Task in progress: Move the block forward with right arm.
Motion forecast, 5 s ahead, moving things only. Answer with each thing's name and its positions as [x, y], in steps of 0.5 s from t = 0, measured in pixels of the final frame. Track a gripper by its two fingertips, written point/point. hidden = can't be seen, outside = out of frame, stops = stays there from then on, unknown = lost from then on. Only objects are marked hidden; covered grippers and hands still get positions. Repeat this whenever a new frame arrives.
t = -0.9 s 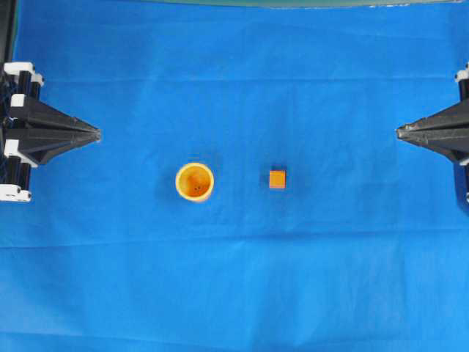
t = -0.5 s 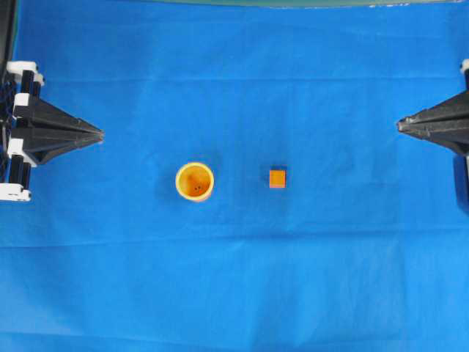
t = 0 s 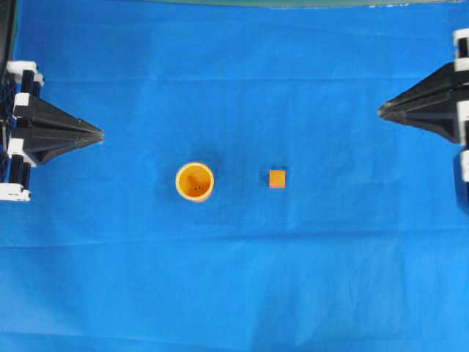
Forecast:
small orange block: [277, 179] [277, 179] [277, 179] [277, 179] [277, 179] [277, 179] [277, 179] [277, 179] [277, 179] [285, 175] [307, 157]
robot's right gripper: [370, 124]/[370, 106] [334, 149]/[337, 121] [296, 176]/[301, 126] [279, 196]/[278, 147] [270, 200]/[267, 154] [260, 202]/[258, 157] [260, 204]/[258, 159] [260, 206]/[258, 162] [259, 204]/[258, 165] [267, 196]/[266, 162] [285, 185]/[284, 148]

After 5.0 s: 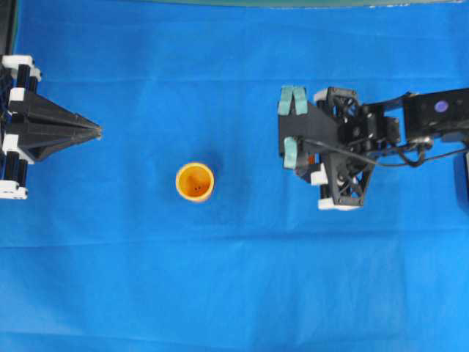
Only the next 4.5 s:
robot's right gripper: [285, 185]/[284, 148] [289, 191]/[286, 149] [287, 222]/[282, 177] [286, 263]/[278, 215] [290, 305]/[277, 256] [290, 338]/[277, 286] outside/[282, 318] outside/[278, 335] outside/[279, 337] outside/[281, 339]

